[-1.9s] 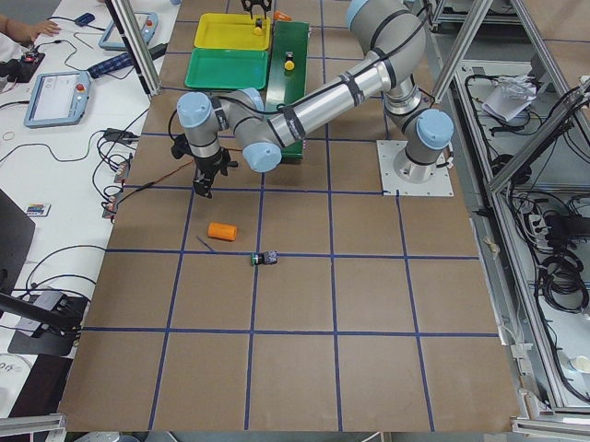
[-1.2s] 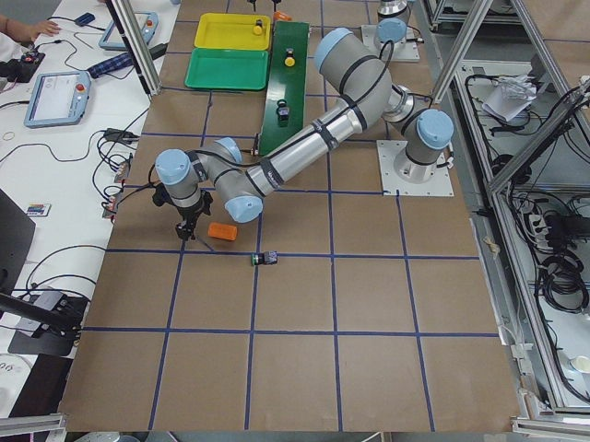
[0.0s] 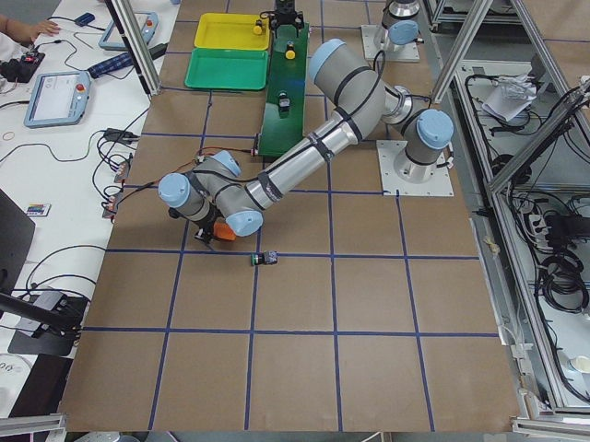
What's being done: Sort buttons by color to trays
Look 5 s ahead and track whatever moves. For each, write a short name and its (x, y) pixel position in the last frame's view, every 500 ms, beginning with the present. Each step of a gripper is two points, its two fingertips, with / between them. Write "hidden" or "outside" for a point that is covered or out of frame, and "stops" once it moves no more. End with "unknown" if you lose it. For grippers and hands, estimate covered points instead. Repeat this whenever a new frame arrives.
orange cylinder: (222, 231) (226, 224) (237, 198) (254, 160) (267, 136) (275, 130) (283, 124) (283, 122) (283, 118) (283, 115) (284, 111)
yellow push button: (290, 51) (290, 48) (290, 45) (289, 43) (282, 38) (268, 31) (253, 23) (251, 31) (251, 37) stops
green push button: (284, 102) (284, 98) hidden hidden hidden hidden hidden hidden (286, 79) (286, 76) (287, 73)
robot's left gripper: (216, 238)/(225, 218) (221, 234)/(228, 220) (231, 204)/(238, 191) (246, 169)/(255, 158) (270, 127)/(281, 121) (279, 124)/(291, 120) (278, 126)/(290, 124) (270, 119)/(293, 116) (262, 144)/(287, 134) (261, 191)/(285, 177) (257, 219)/(278, 201)
robot's right gripper: (297, 39)/(278, 40) (298, 42)/(279, 42) (299, 43)/(280, 43) (295, 44)/(285, 44) (287, 38)/(280, 38) (265, 27)/(259, 26) (257, 24)/(251, 23) (256, 26)/(250, 25) (261, 26)/(248, 25) (273, 20)/(258, 20) (298, 22)/(280, 22)

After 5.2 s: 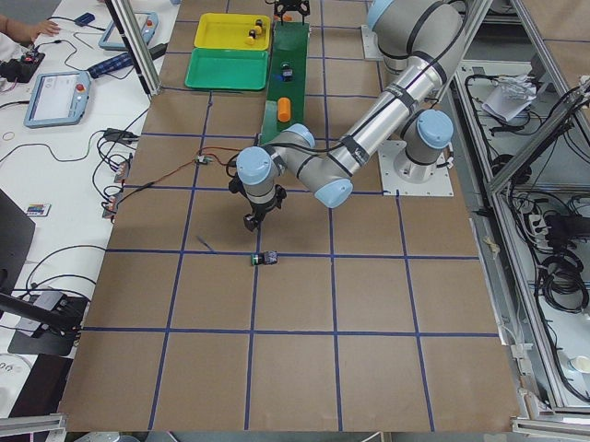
orange cylinder: (284, 110) (284, 107) (285, 104) (285, 101) (285, 98) (286, 95) (286, 92) (286, 89) (287, 86) (287, 84) (287, 80)
green push button: (264, 259) (264, 259) (264, 259) (264, 259) (264, 259) (264, 259) (263, 237) (262, 209) (265, 178) (274, 141) (281, 124)
green push button: (287, 72) (287, 69) (288, 67) (288, 64) (288, 62) (288, 59) (289, 57) (289, 54) (289, 52) (289, 49) hidden
robot's left gripper: (259, 227)/(278, 208) (262, 237)/(277, 215) (261, 247)/(276, 224) (265, 265)/(273, 240) (265, 265)/(270, 241) (265, 263)/(268, 248) (261, 257)/(264, 245) (258, 227)/(260, 216) (263, 184)/(265, 174) (276, 147)/(273, 138) (288, 124)/(283, 118)
robot's right gripper: (303, 26)/(284, 27) (305, 32)/(286, 33) (304, 33)/(285, 33) (304, 35)/(285, 35) (304, 36)/(285, 35) (304, 36)/(285, 35) (300, 44)/(281, 43) stops

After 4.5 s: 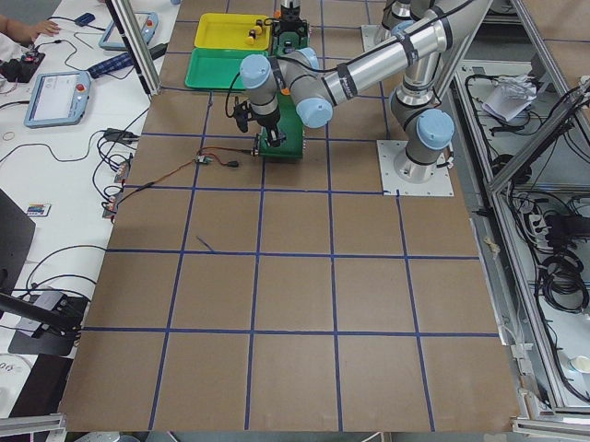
orange cylinder: (287, 84) (287, 80) (288, 77) (288, 75) (288, 72) (288, 70) (288, 67) (289, 64) (289, 61) (289, 58) (289, 56)
green push button: (275, 139) (281, 123) (284, 114) (282, 115) (280, 115) (281, 112) (281, 109) (281, 105) (281, 102) (282, 99) (282, 95)
green push button: (289, 49) hidden hidden hidden hidden hidden hidden (251, 64) stops
robot's left gripper: (276, 146)/(274, 137) (289, 124)/(283, 118) (291, 118)/(284, 112) (283, 120)/(277, 113) (284, 114)/(271, 99) (283, 87)/(278, 68) (281, 77)/(282, 58) (277, 75)/(279, 56) (271, 76)/(273, 57) stops
robot's right gripper: (299, 46)/(280, 46) (299, 47)/(280, 46) (298, 47)/(281, 46) (293, 46)/(285, 45) (276, 40)/(268, 40) (261, 47)/(252, 47) (265, 47)/(247, 46) (273, 40)/(253, 40) (289, 33)/(270, 32) (300, 34)/(281, 32) (301, 34)/(282, 33)

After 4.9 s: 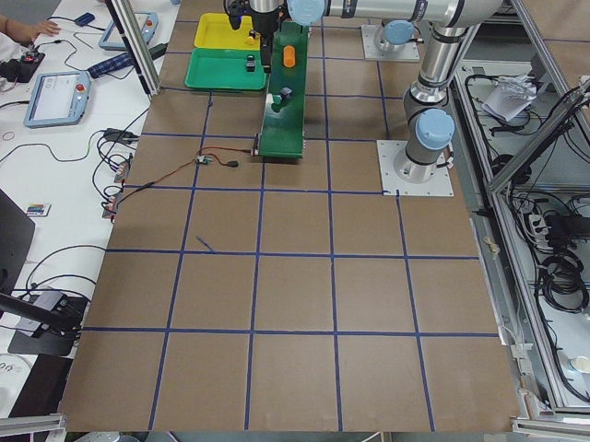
orange cylinder: (289, 56) (289, 53) (289, 51) (290, 48) (290, 45) (291, 43) (291, 40) (291, 38) (291, 36) stops
green push button: (282, 96) (282, 93) (283, 90) (283, 87) (284, 83) (284, 80) (284, 77) (285, 74) (285, 71) (285, 69) (285, 66)

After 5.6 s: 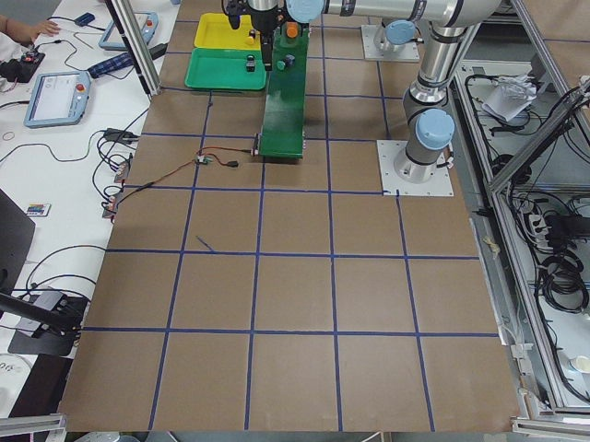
green push button: (286, 62) (286, 59) (286, 56) (286, 54) (286, 51) (287, 48) (287, 45) (287, 43) (288, 41) stops

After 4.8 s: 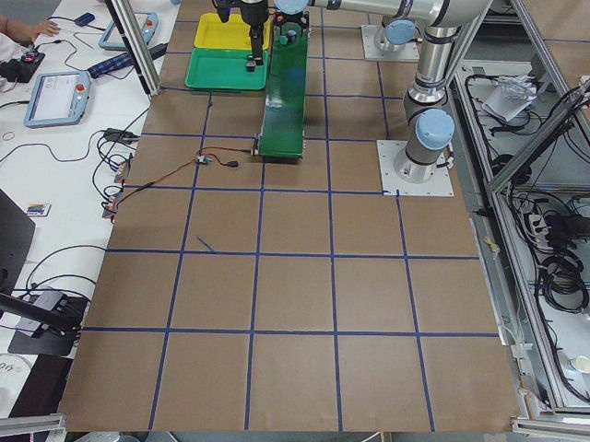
green push button: (288, 38) (286, 35) (285, 32) (279, 38) (270, 52) (261, 67) (256, 74) stops
robot's right gripper: (301, 38)/(282, 36) (300, 39)/(283, 37) (295, 39)/(285, 38) (282, 36)/(272, 35) (269, 57)/(259, 57) (264, 71)/(254, 72) (267, 68)/(248, 70) (272, 49)/(251, 50) (293, 14)/(271, 15) outside outside

